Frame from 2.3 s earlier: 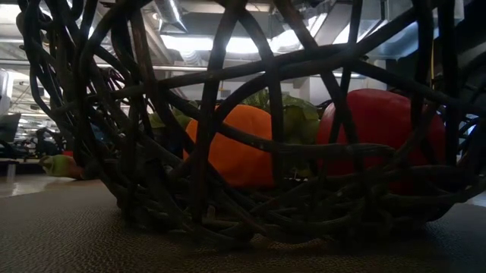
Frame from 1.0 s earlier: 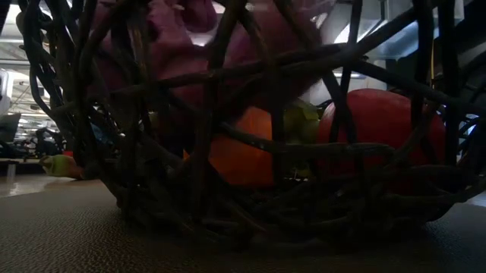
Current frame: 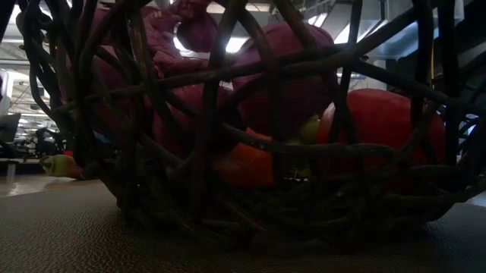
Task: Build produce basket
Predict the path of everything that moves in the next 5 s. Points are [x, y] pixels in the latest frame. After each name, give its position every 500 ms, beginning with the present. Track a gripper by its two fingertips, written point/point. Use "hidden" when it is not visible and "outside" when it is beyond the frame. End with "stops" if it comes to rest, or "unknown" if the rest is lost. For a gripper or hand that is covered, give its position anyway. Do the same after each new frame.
purple onion bunch: [194, 85] [198, 95] [202, 106] [205, 114] stops
left gripper: [144, 19]/[171, 8] outside outside outside [143, 25]/[176, 26] [120, 56]/[154, 53] [110, 92]/[144, 89] [101, 127]/[135, 126] [94, 153]/[128, 153] [92, 164]/[126, 164] [91, 169]/[123, 169]

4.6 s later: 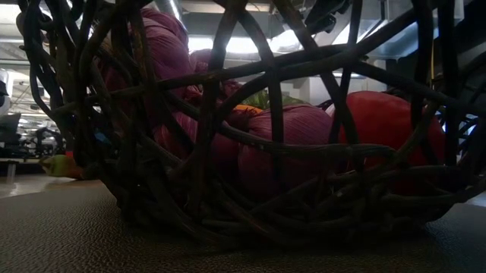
long red and green vegetable: [84, 168] [82, 168] [77, 168] [74, 168] [74, 168] [74, 168] [72, 167] [60, 169] [55, 169] [57, 166] [87, 108]
left gripper: [91, 167]/[125, 167] [91, 169]/[122, 169] [91, 171]/[118, 169] [91, 171]/[114, 169] [91, 171]/[114, 169] [91, 171]/[114, 169] [91, 169]/[111, 168] [86, 171]/[104, 169] [84, 171]/[100, 169] [84, 167]/[102, 166] [112, 113]/[135, 112]

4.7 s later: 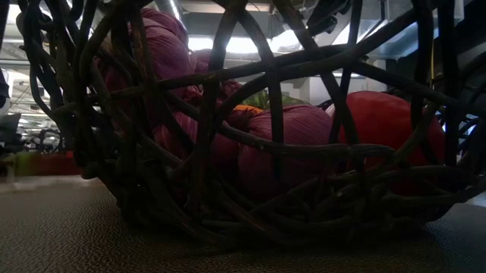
long red and green vegetable: [59, 164] [105, 71] [144, 14] [180, 15] [230, 24] [281, 33] [302, 62] [302, 89] [302, 92] [298, 94] [296, 96]
left gripper: [85, 165]/[102, 164] [129, 79]/[157, 78] [166, 24]/[197, 25] [202, 24]/[228, 24] [253, 33]/[277, 28] [303, 41]/[326, 32] [325, 68]/[345, 60] [328, 93]/[347, 86] [323, 94]/[355, 88] [312, 84]/[368, 81] [279, 36]/[335, 35]
right gripper: [301, 37]/[316, 34] [307, 28]/[323, 26] [312, 23]/[327, 21] [313, 24]/[328, 21] outside outside outside outside outside outside outside

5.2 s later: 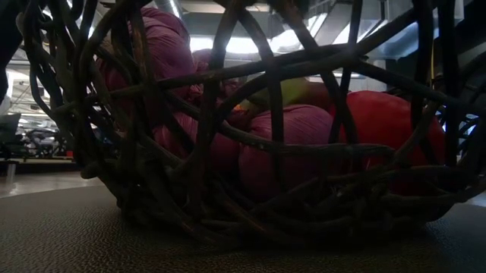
purple onion bunch: [205, 114] [205, 114] [205, 114] [205, 114] [205, 114] [206, 114] [208, 113] [211, 111] [214, 109] stops
left gripper: [262, 9]/[313, 9] outside outside outside outside [87, 64]/[106, 57] [93, 67]/[113, 58] [104, 67]/[125, 58] [115, 64]/[138, 54] [114, 52]/[137, 43] outside

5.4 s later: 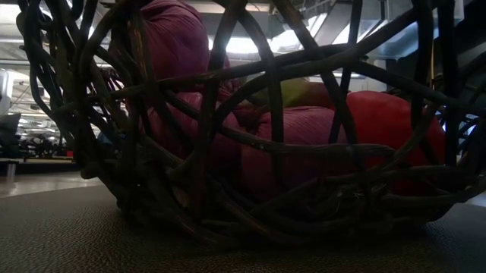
orange-red sweet potato: hidden hidden hidden hidden hidden [351, 2] [375, 44] [372, 60] [407, 62] [442, 63] [463, 64]
left gripper: outside outside outside outside outside [334, 4]/[361, 0] [355, 46]/[382, 34] [340, 57]/[368, 47] [292, 40]/[329, 35] [245, 22]/[291, 22] [207, 18]/[253, 19]

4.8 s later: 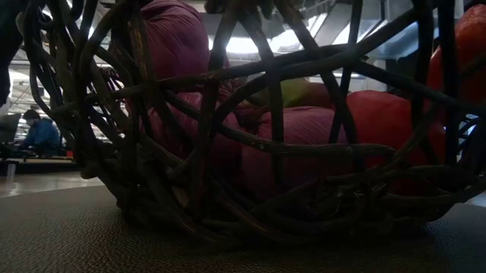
left gripper: [216, 11]/[267, 15] [193, 28]/[231, 25] [175, 45]/[205, 39] [166, 62]/[197, 59] [159, 76]/[189, 76] [157, 78]/[187, 78] [156, 80]/[186, 80] [156, 80]/[186, 80] [156, 80]/[186, 80] [154, 78]/[185, 78] [152, 76]/[182, 76]
right gripper: outside outside [324, 53]/[352, 51] [321, 76]/[348, 75] [320, 97]/[346, 97] [324, 107]/[351, 107] [327, 114]/[353, 114] [327, 114]/[353, 114] [327, 114]/[353, 114] [320, 104]/[347, 105] [308, 83]/[334, 87]

